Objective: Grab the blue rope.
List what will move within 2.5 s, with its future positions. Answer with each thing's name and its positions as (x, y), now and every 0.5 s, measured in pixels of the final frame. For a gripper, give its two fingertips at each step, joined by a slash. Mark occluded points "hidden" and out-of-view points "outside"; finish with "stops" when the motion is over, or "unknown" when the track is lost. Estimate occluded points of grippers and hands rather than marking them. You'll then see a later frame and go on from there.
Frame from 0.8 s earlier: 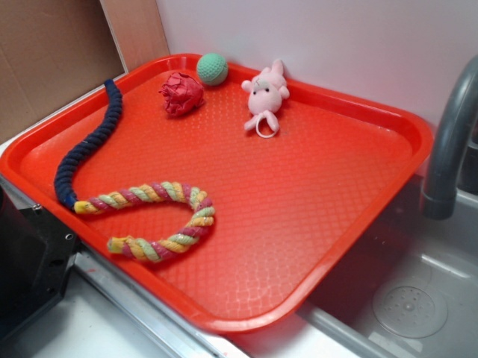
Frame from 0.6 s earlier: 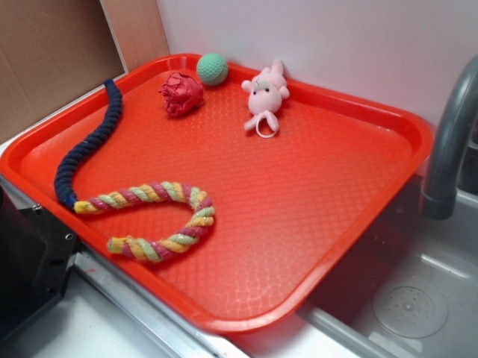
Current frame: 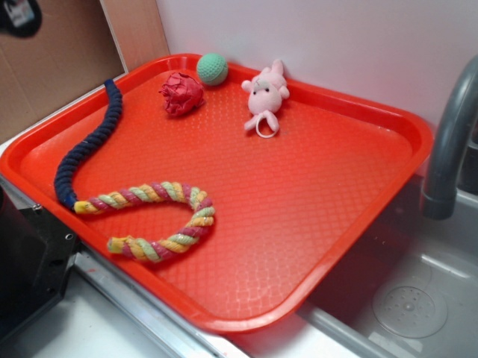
robot's right gripper: outside/(28, 27) (5, 92)/(58, 96) (46, 130)/(95, 130) (65, 154)/(112, 157) (83, 156)/(113, 159) (86, 162)/(105, 166)

